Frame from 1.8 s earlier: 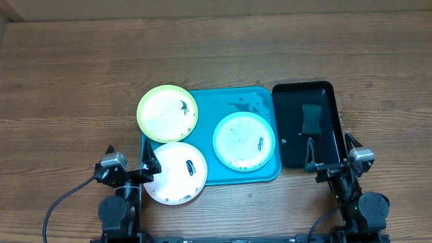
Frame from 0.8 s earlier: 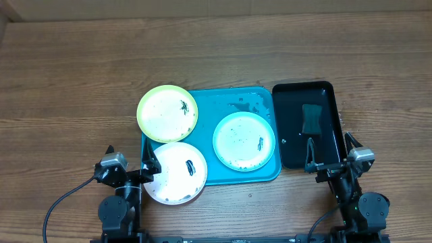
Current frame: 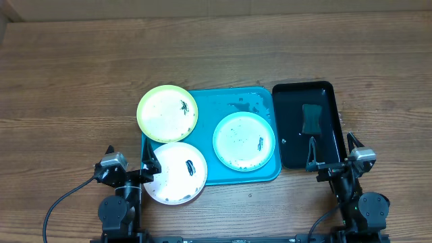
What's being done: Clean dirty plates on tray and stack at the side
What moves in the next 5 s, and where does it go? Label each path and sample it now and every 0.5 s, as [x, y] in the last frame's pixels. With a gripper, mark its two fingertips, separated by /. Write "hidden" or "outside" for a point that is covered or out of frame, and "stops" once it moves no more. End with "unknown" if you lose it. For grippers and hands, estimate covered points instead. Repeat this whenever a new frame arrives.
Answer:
robot's left gripper: [113, 146]/[146, 139] [116, 146]/[149, 140] [122, 145]/[152, 139] [126, 143]/[157, 141] [135, 124]/[167, 118] [182, 125]/[187, 124] [202, 130]/[211, 129] [208, 134]/[214, 134] [210, 133]/[217, 133] [211, 134]/[216, 134] [213, 137]/[214, 137]
robot's right gripper: [313, 138]/[349, 135] [314, 138]/[348, 135] [317, 136]/[343, 138] [315, 137]/[341, 140] [318, 115]/[351, 124] [309, 122]/[335, 130] [308, 115]/[332, 122] [305, 110]/[330, 115] [304, 117]/[329, 122] stops

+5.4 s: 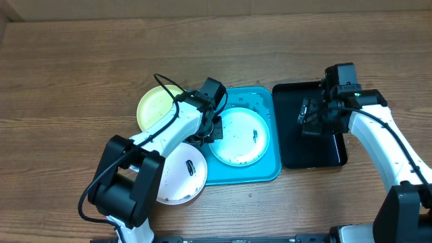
light blue plate: [239, 136] [235, 133] [236, 133] [237, 132] [237, 132] [237, 132] [237, 132] [237, 132] [236, 130] [234, 128] [233, 128]
robot's right gripper: [303, 117]/[330, 122] [301, 119]/[327, 123] [304, 119]/[324, 122] [307, 123]/[319, 125] [303, 125]/[325, 127] [306, 118]/[321, 120] [305, 118]/[320, 120] [307, 122]/[320, 123] [316, 121]/[316, 121] [308, 122]/[308, 122] [310, 122]/[310, 122]

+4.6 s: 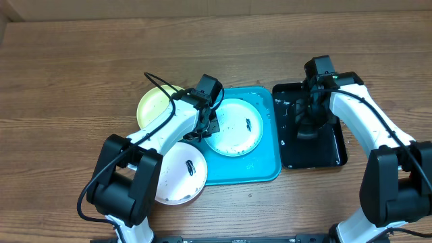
green sponge: [308, 126] [309, 123] [309, 121] [309, 117] [306, 124] [280, 112] [257, 116] [252, 120] [251, 122] [248, 124] [252, 120]
robot's right gripper: [308, 122]/[308, 122] [310, 119]/[310, 119] [309, 118]/[309, 118] [310, 110]/[310, 110] [308, 122]/[308, 122] [283, 104]/[283, 104] [255, 113]/[255, 113] [256, 113]/[256, 113] [256, 118]/[256, 118] [254, 122]/[254, 122] [242, 128]/[242, 128]

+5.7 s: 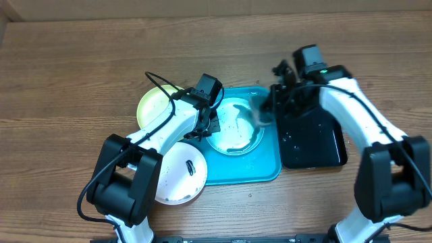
light blue plate: [234, 126] [234, 126] [234, 126] [236, 126] [236, 126] [236, 126] [237, 126] [238, 128] [225, 103] [266, 101] [296, 104]
green sponge: [261, 111] [304, 124] stops
robot's left gripper: [204, 132]/[204, 131] [204, 131]/[204, 131] [204, 131]/[204, 131] [205, 130]/[205, 130] [205, 130]/[205, 130] [205, 131]/[208, 130] [203, 134]/[209, 133] [208, 135]/[208, 135] [197, 105]/[197, 105] [235, 90]/[235, 90] [267, 99]/[267, 99]
robot's right gripper: [266, 111]/[266, 111] [304, 121]/[304, 121] [300, 112]/[310, 112] [294, 118]/[294, 118] [283, 123]/[283, 123] [282, 124]/[282, 124] [327, 81]/[334, 83] [345, 80]/[378, 93] stops

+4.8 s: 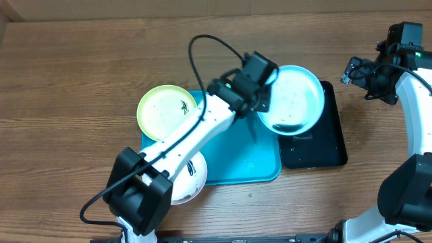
light blue plate: [290, 100] [305, 110] [312, 117] [312, 120] [314, 120] [316, 119] [309, 111] [317, 128] [247, 96] [175, 74] [110, 86]
robot's left gripper: [258, 96]/[258, 96] [274, 99]/[274, 99] [290, 110]/[290, 110] [292, 112]/[292, 112] [295, 113]/[296, 113] [297, 112]/[297, 112] [289, 108]/[289, 108] [290, 122]/[290, 122] [246, 103]/[246, 103] [143, 85]/[143, 85] [85, 113]/[85, 113]

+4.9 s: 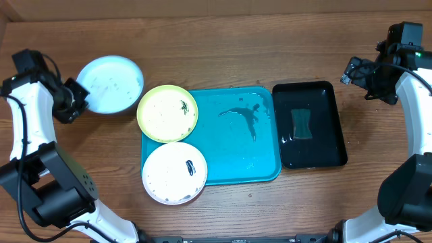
light blue plate: [110, 84] [109, 94] [108, 104] stops
yellow-green plate: [167, 113] [167, 113] [167, 113] [167, 113] [167, 113] [168, 113] [172, 113] [178, 113] [178, 113] [179, 113] [187, 113]
robot's left gripper: [88, 107]/[88, 106] [87, 124]/[88, 123] [95, 114]/[108, 99] [133, 98]/[154, 90] [136, 102]/[147, 99] [135, 109]/[145, 106] [142, 114]/[143, 114] [152, 114]/[155, 113] [150, 107]/[158, 105] [148, 112]/[156, 111] [162, 114]/[168, 113]

